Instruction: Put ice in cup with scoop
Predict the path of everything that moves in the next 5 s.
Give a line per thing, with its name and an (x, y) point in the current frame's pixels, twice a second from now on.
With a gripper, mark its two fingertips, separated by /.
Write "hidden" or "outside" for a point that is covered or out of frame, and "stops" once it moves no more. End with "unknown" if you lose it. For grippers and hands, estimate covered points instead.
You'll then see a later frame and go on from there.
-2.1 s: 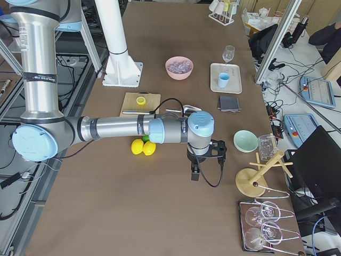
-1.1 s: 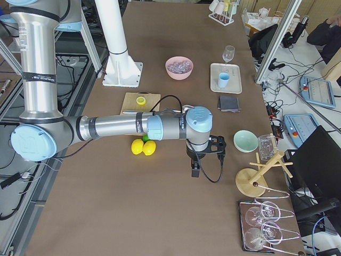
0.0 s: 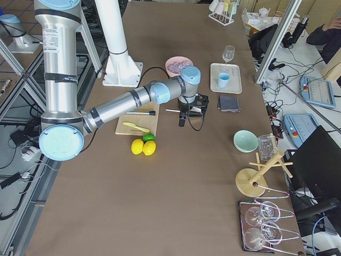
metal scoop: (189, 111) (189, 111) (189, 111) (189, 111) (189, 111) (189, 111) (189, 111) (193, 108) (203, 104) (199, 100) (190, 93)
robot's left gripper: outside outside outside outside outside outside/(184, 0) (190, 8)/(185, 11) (191, 22)/(182, 23) (188, 35)/(178, 35) (186, 43)/(175, 43) (187, 48)/(176, 48)
robot's right gripper: (184, 113)/(182, 127) (173, 108)/(171, 120) (169, 106)/(167, 116) (169, 105)/(168, 115) (169, 108)/(168, 116) (169, 111)/(168, 115) (169, 112)/(169, 114) (172, 108)/(172, 110) (182, 107)/(183, 110) (180, 107)/(182, 109) (177, 100)/(179, 102)

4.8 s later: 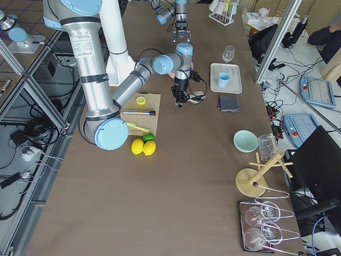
metal scoop: (194, 98) (184, 86) (175, 75) (173, 67) (173, 65) (173, 64) (175, 65) (177, 66) (179, 67) stops
robot's left gripper: (187, 45)/(176, 45) (187, 51)/(176, 51) (186, 53)/(176, 53) (185, 56)/(174, 56) (184, 59)/(174, 59) stops
robot's right gripper: (178, 106)/(180, 108) (175, 93)/(178, 94) (167, 78)/(171, 79) (166, 66)/(169, 67) (168, 59)/(172, 60) (166, 59)/(169, 59) (167, 62)/(170, 62) (169, 65)/(172, 65) (170, 70)/(173, 70) (171, 75)/(174, 75) (172, 78)/(175, 78)

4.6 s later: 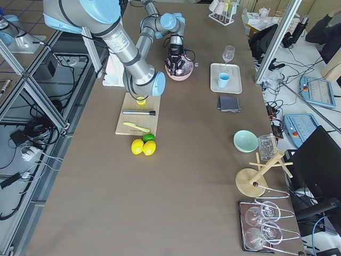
robot's right gripper: (171, 76)/(174, 76) (172, 79)/(175, 79) (172, 80)/(176, 80) (173, 81)/(176, 81) (173, 82)/(176, 82) (173, 82)/(176, 82) (173, 81)/(176, 81) (174, 82)/(177, 81) stops

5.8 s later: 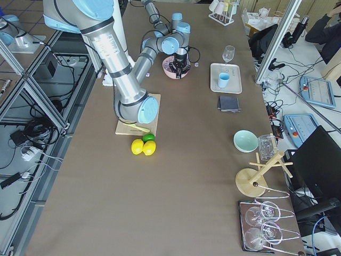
metal scoop: (182, 68) (191, 68) (200, 68) (208, 68) (214, 69) (217, 71) (217, 71) (216, 70) (213, 75) (209, 79) (203, 88)
robot's left gripper: (184, 61)/(173, 61) (184, 61)/(173, 61) (184, 61)/(174, 61) (189, 58)/(178, 59) (193, 51)/(183, 52) (194, 40)/(184, 41) (197, 27)/(188, 29) (199, 13)/(190, 15) (195, 4)/(188, 7) outside/(185, 2) outside
robot's right gripper: (177, 77)/(180, 78) (183, 74)/(186, 76) (190, 75)/(193, 76) (200, 74)/(202, 75) (202, 74)/(204, 76) (201, 70)/(203, 72) (201, 68)/(203, 69) (200, 67)/(201, 69) (199, 66)/(201, 68) (196, 71)/(198, 73) (182, 88)/(184, 90)

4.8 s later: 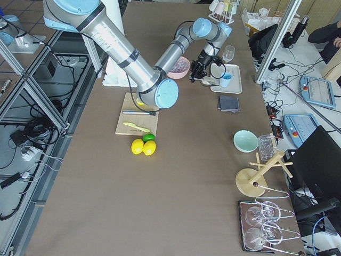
metal scoop: (207, 82) (199, 96) (192, 107) (189, 111) stops
robot's right gripper: (190, 80)/(191, 82) (175, 94)/(176, 97) (172, 106)/(172, 108) (168, 108)/(168, 110) (165, 108)/(165, 110) (165, 109)/(165, 112) (170, 101)/(169, 110) (181, 102)/(181, 114) (181, 138)/(181, 153) (173, 169)/(171, 188) (174, 174)/(172, 193)

